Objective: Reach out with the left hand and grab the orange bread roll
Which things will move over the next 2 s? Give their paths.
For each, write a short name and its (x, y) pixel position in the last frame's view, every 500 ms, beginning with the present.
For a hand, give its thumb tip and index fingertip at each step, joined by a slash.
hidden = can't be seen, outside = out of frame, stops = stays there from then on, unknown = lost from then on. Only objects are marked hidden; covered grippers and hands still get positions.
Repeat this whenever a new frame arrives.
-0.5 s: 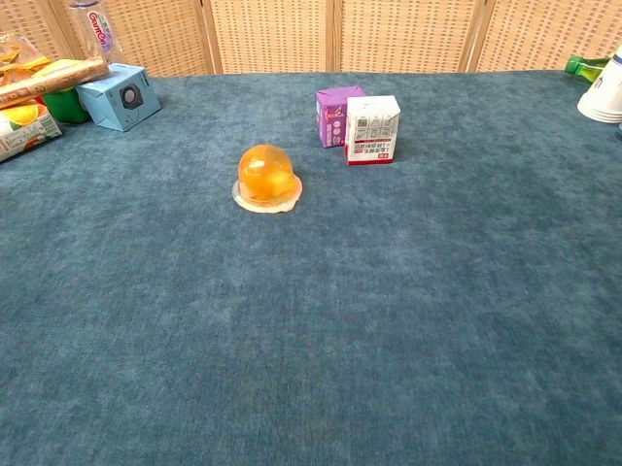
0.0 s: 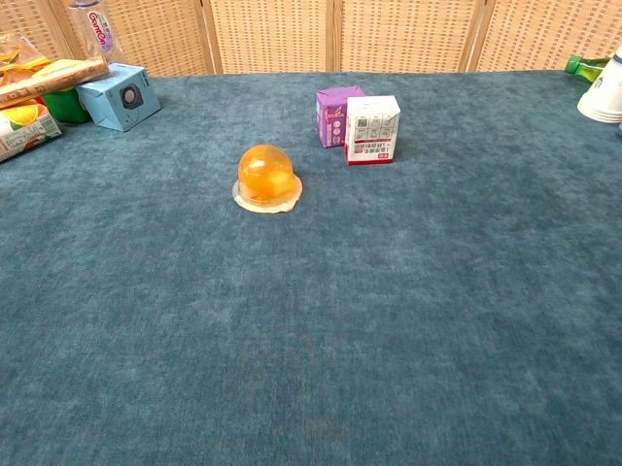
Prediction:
robot hand: outside (97, 204)/(157, 100) (195, 198)/(251, 106) (240, 205)/(289, 125) (262, 210)/(292, 159)

